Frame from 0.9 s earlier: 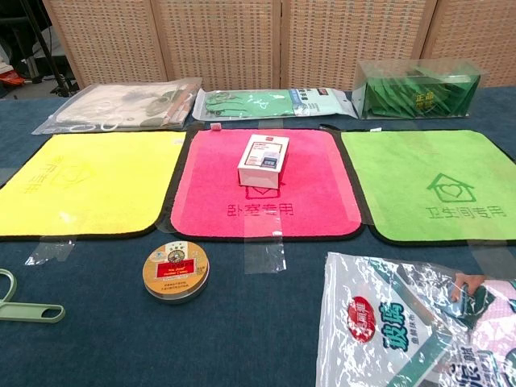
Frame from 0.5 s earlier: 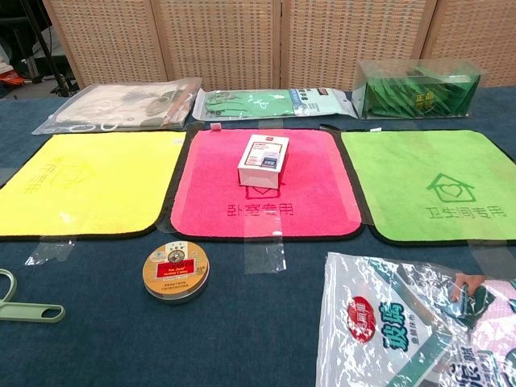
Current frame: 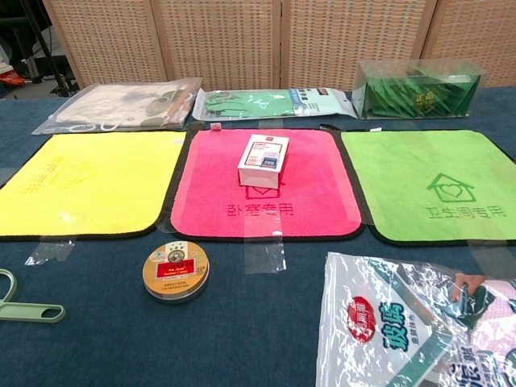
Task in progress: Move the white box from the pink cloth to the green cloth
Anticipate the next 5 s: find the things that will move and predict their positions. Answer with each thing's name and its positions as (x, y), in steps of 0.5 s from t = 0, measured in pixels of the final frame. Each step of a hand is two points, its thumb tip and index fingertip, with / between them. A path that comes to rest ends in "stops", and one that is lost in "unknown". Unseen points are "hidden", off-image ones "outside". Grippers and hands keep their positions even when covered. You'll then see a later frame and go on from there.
five-fingered robot hand: outside outside outside (486, 141)/(418, 102) (403, 144)/(343, 117) (323, 157)/(269, 137) (271, 154)/(220, 137) (238, 160)/(189, 144) (224, 162)/(179, 150) (240, 160)/(197, 148) (275, 157)/(234, 144)

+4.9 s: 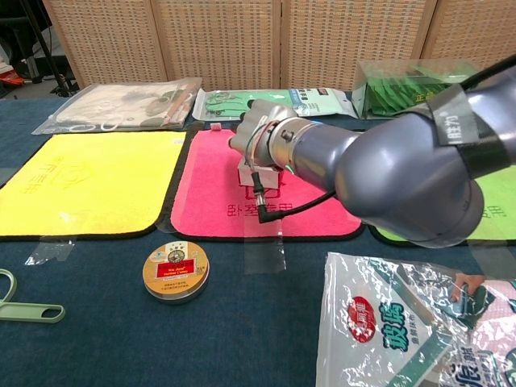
white and red box: (263, 161) (282, 161) (300, 159) (325, 158) (347, 159) (376, 161) (407, 163) (420, 164) stops
five-fingered robot hand: (270, 156)/(230, 143) (293, 165)/(251, 151) (314, 165)/(272, 150) (343, 166)/(302, 151) (366, 159)/(324, 142) (396, 157)/(353, 140) (431, 158)/(388, 140) (422, 148)/(378, 126) (429, 136)/(382, 99) (489, 131)/(439, 74) outside

